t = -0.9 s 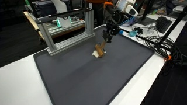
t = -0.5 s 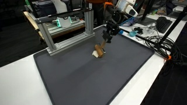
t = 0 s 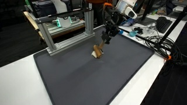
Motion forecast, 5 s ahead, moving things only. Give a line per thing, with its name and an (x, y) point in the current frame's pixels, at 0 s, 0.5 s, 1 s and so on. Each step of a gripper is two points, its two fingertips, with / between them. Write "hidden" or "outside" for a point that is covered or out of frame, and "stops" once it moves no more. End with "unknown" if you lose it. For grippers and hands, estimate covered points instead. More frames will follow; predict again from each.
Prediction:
wooden dough roller: (99, 50) (98, 50) (95, 50) (93, 50) (95, 41) (102, 29) (100, 27) (94, 21) (92, 17) (89, 19) (87, 21)
gripper: (107, 40)/(105, 36) (107, 41)/(105, 37) (104, 42)/(103, 39) (101, 43)/(101, 39) (99, 31)/(102, 27) (101, 14)/(105, 11) (99, 13)/(103, 11) (91, 4)/(96, 2) outside (85, 4)/(90, 2) (83, 8)/(87, 6)

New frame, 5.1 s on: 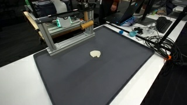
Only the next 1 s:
wooden dough roller: (86, 22) (81, 22) (81, 22)
gripper: (82, 8)/(87, 7) (77, 7)/(81, 6) (74, 4)/(82, 2)

